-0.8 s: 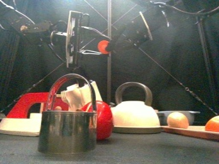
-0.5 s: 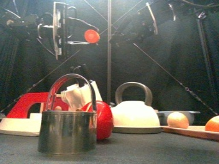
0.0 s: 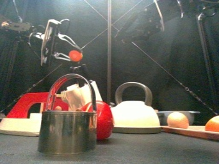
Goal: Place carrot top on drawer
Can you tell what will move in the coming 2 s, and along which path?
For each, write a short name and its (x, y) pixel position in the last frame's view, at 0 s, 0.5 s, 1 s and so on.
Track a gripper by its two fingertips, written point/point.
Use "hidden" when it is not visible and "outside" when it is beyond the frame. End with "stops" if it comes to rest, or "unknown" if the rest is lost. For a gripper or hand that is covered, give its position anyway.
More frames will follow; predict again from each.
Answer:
orange carrot top: (76, 55) (64, 72) (58, 83) (58, 87) (57, 91)
left gripper: (82, 50)/(79, 62) (70, 67)/(66, 76) (64, 78)/(58, 86) (64, 82)/(57, 90) (64, 86)/(56, 94)
right gripper: (115, 37)/(122, 42) (116, 39)/(123, 43) (116, 41)/(123, 45) (115, 43)/(122, 47) (114, 46)/(121, 50)

